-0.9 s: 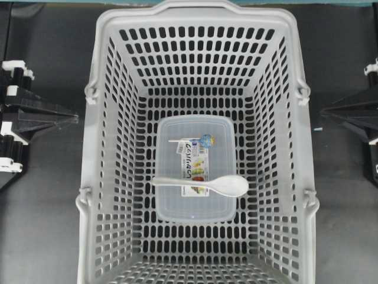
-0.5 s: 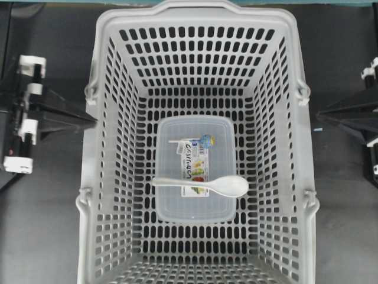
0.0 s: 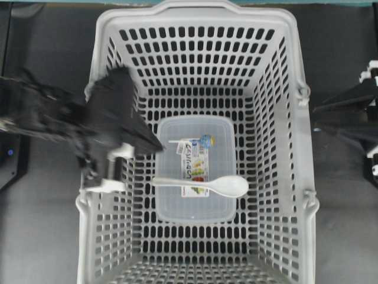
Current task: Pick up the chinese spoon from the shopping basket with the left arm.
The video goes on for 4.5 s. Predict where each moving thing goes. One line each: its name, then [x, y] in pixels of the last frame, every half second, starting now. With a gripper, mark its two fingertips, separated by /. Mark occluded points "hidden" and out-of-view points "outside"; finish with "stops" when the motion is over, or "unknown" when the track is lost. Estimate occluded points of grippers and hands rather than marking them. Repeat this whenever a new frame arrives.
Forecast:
white Chinese soup spoon: [201, 185] [201, 185] [201, 185] [201, 183] [201, 172] [201, 157] stops
robot's left gripper: [162, 146]/[162, 150] [198, 157]/[196, 184] [204, 161]/[200, 200] [201, 179]/[200, 187] [213, 165]/[212, 175] [206, 146]/[206, 158] stops
robot's right gripper: [325, 132]/[323, 105] [326, 139]/[323, 97] [326, 139]/[323, 97] [326, 139]/[323, 97] [326, 136]/[323, 94] stops

